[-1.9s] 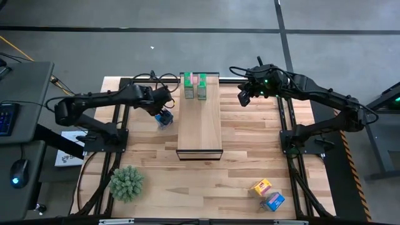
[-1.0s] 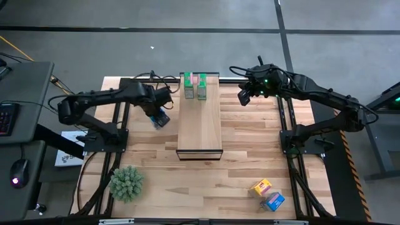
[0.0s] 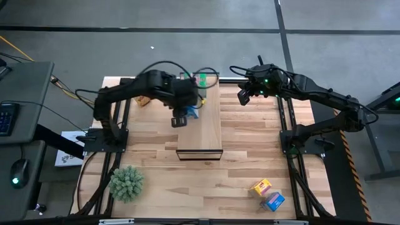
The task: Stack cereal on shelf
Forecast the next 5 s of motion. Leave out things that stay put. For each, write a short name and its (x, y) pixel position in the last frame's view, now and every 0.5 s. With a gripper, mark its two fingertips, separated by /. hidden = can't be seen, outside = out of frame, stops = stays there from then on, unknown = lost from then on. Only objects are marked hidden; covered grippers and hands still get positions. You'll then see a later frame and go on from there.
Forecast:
robot's left gripper: (184, 106)/(185, 111) (187, 103)/(188, 112) (183, 97)/(184, 107) (177, 92)/(178, 94) (175, 118)/(175, 118) (182, 119)/(182, 119) (179, 115)/(179, 115) (179, 108)/(179, 108) (176, 102)/(176, 102) (177, 113)/(177, 113) (182, 110)/(182, 110)
robot's right gripper: (238, 85)/(238, 85) (238, 85)/(238, 85) (238, 85)/(238, 85) (225, 92)/(225, 92) (210, 110)/(210, 110) (197, 110)/(197, 110) (197, 110)/(197, 110) (196, 115)/(196, 115) (196, 118)/(196, 118) (199, 104)/(199, 104) (197, 106)/(197, 106)

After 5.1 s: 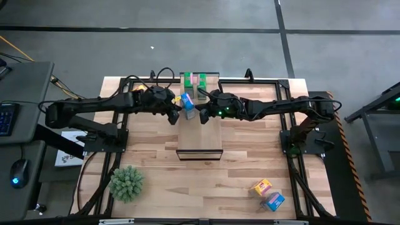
yellow cereal box: (141, 96) hidden hidden (141, 96) (141, 96) (141, 96) (141, 96) (141, 96) (140, 95) (139, 88) (151, 82)
robot's left gripper: (181, 108)/(181, 108) (182, 102)/(182, 102) (175, 100)/(175, 100) (150, 84)/(151, 85) (134, 89)/(143, 95) (135, 85)/(143, 92) (136, 86)/(144, 93) (136, 92)/(144, 99) (137, 94)/(142, 99) (133, 83)/(139, 86) (138, 75)/(140, 78)
robot's right gripper: (196, 106)/(196, 106) (194, 110)/(194, 110) (199, 110)/(199, 110) (224, 94)/(224, 94) stops

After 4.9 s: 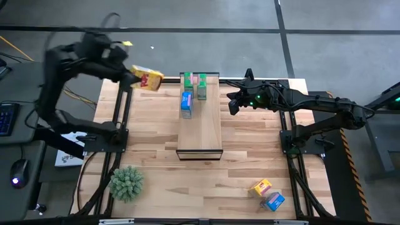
yellow cereal box: (146, 78) (168, 99) (184, 128) hidden hidden (188, 129) stops
robot's left gripper: (138, 77)/(141, 80) (163, 101)/(163, 106) (179, 123)/(177, 129) (189, 125)/(185, 133) (190, 122)/(184, 133) (191, 115)/(185, 128) (171, 106)/(172, 107) (174, 133)/(174, 133) (178, 132)/(178, 132) (179, 122)/(179, 122) (185, 123)/(185, 123)
robot's right gripper: (227, 95)/(227, 95) (227, 95)/(227, 95) (227, 95)/(227, 95) (227, 95)/(227, 95) (227, 94)/(227, 94) (227, 94)/(227, 94) (218, 111)/(218, 111) (206, 126)/(206, 126) (199, 121)/(199, 121) (197, 124)/(197, 124) (196, 129)/(196, 129)

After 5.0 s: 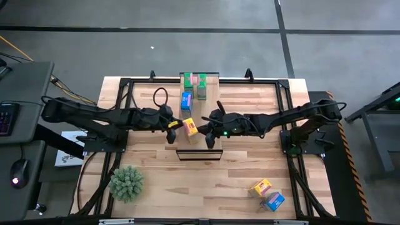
robot's left gripper: (185, 123)/(185, 123) (181, 115)/(181, 115) (177, 133)/(177, 133) (184, 131)/(184, 131) (181, 126)/(181, 126) (183, 127)/(183, 127) (183, 127)/(183, 127) (182, 125)/(182, 125) (182, 124)/(182, 124) stops

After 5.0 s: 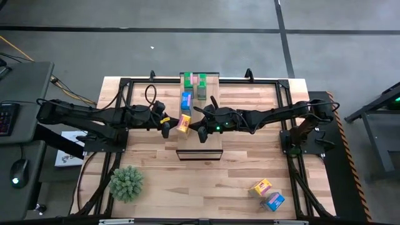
robot's left gripper: (181, 122)/(182, 122) (181, 123)/(182, 124) (181, 122)/(182, 123) (181, 123)/(182, 124) (181, 123)/(182, 124) (174, 119)/(175, 123) (166, 109)/(167, 112) (165, 107)/(166, 110) stops
robot's right gripper: (189, 125)/(189, 125) (190, 124)/(190, 124) (191, 123)/(191, 123) (192, 122)/(192, 122) (192, 123)/(193, 122) (197, 122)/(199, 120) (221, 122)/(223, 120) (249, 163)/(256, 159) (262, 181)/(274, 181) (257, 193)/(266, 189) (269, 197)/(271, 187)

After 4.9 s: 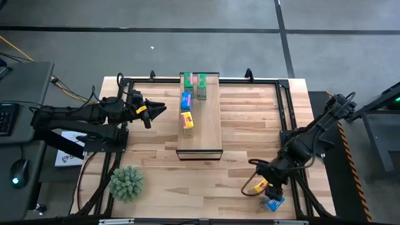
robot's right gripper: (272, 200)/(275, 189) (265, 180)/(265, 168) (269, 187)/(263, 174) (265, 194)/(258, 181) (264, 196)/(257, 184) (261, 195)/(254, 183) (266, 197)/(258, 185) (264, 196)/(257, 184) (263, 196)/(256, 184) (262, 194)/(256, 183) (265, 186)/(260, 178)

